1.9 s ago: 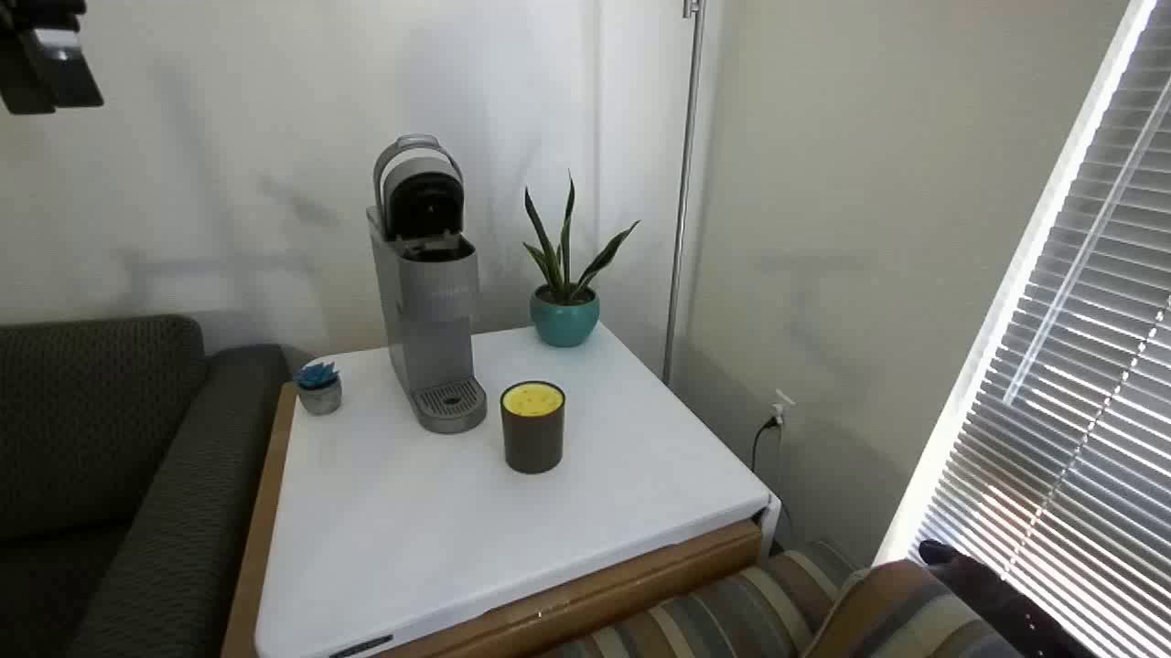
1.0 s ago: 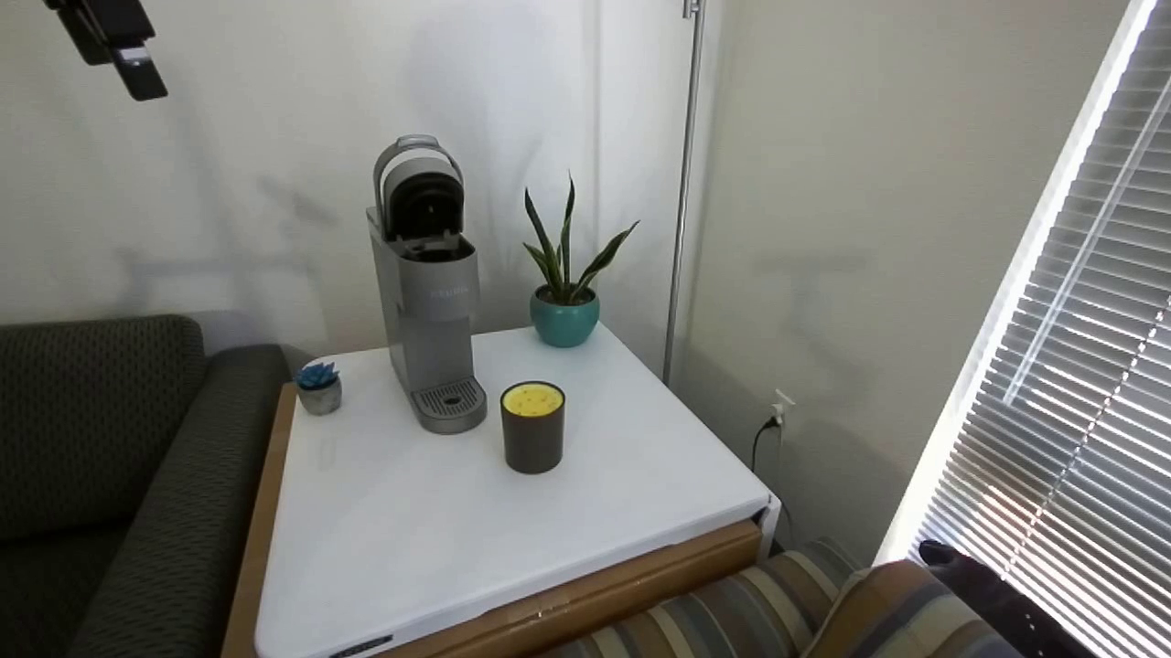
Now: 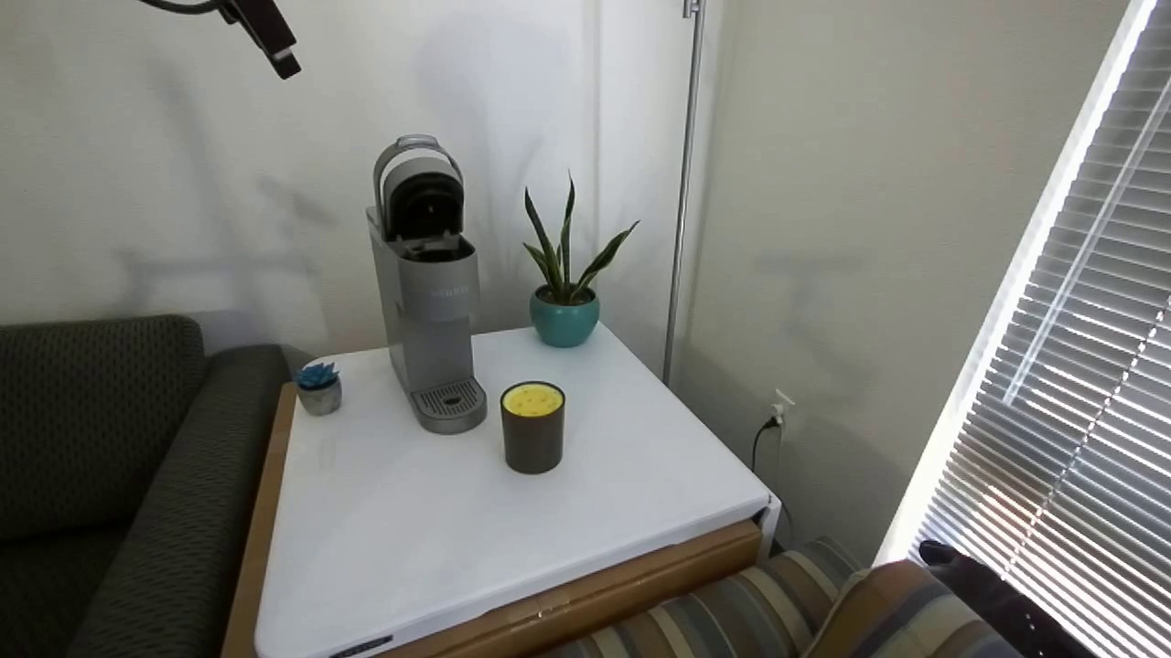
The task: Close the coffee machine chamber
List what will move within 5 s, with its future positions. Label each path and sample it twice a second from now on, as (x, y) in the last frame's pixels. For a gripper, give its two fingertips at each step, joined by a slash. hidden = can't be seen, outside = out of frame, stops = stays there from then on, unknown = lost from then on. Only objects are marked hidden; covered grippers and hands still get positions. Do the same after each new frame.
gray coffee machine lid: (421, 188) (421, 188) (421, 188) (421, 188) (421, 188) (421, 188) (422, 192) (423, 200) (426, 219) (428, 230) (428, 230)
gripper: (291, 67)/(239, 19) (289, 67)/(237, 19) (324, 101)/(277, 56) (388, 113)/(347, 72) (391, 115)/(373, 95) (404, 121)/(404, 121) (417, 145)/(416, 145) (421, 162)/(421, 161) (423, 191)/(423, 190) (412, 216)/(412, 215) (406, 212)/(406, 211)

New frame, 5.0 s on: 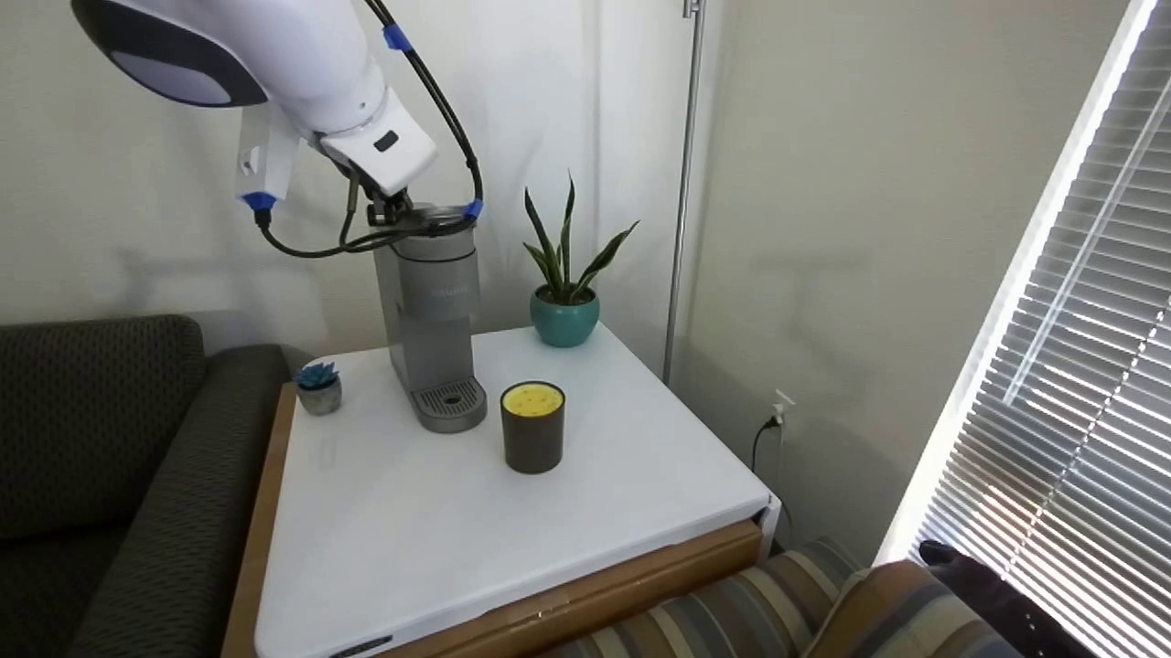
gripper: (406, 212)/(406, 211) (403, 211)/(403, 211) (397, 157)/(397, 157) (429, 151)/(428, 150) (413, 187)/(412, 186) (408, 208)/(408, 207) (414, 208)/(414, 207) (426, 189)/(426, 189) (418, 192)/(417, 192) (423, 204)/(423, 203) (424, 209)/(424, 208)

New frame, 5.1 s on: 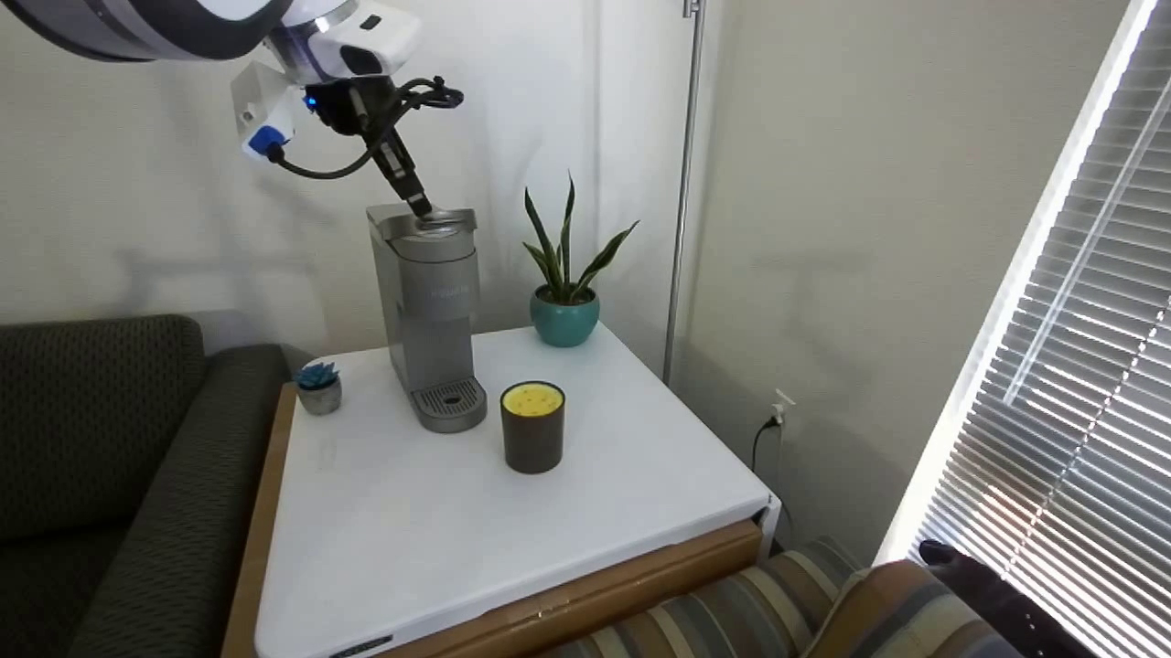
gripper: (424, 210)/(424, 209) (424, 231)/(424, 230) (417, 276)/(417, 276) (421, 263)/(420, 263) (420, 186)/(420, 185) (399, 184)/(399, 184) (410, 203)/(410, 203) (428, 201)/(428, 200) (439, 196)/(439, 196) (441, 205)/(441, 205) (441, 209)/(441, 209)

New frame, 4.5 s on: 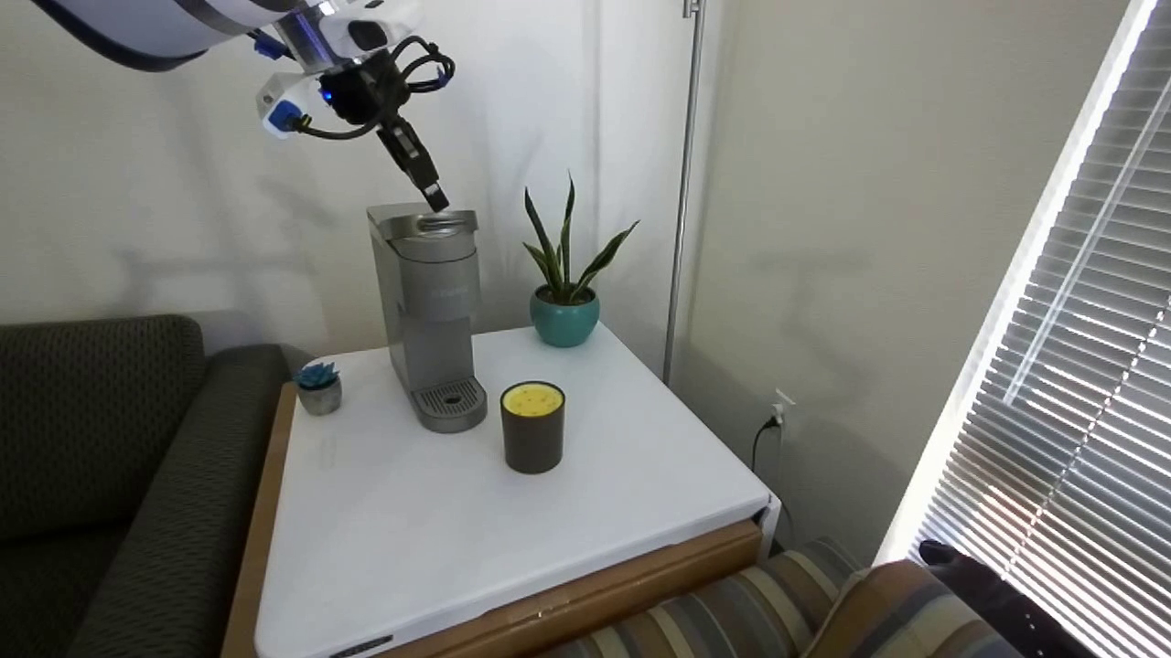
gripper: (441, 205)/(441, 205) (441, 209)/(441, 209) (440, 212)/(440, 212) (428, 228)/(428, 228) (420, 242)/(420, 242) (420, 242)/(420, 242) (416, 214)/(416, 213) (399, 145)/(399, 145) (383, 100)/(382, 100) (380, 94)/(373, 93) (382, 89)/(362, 84)

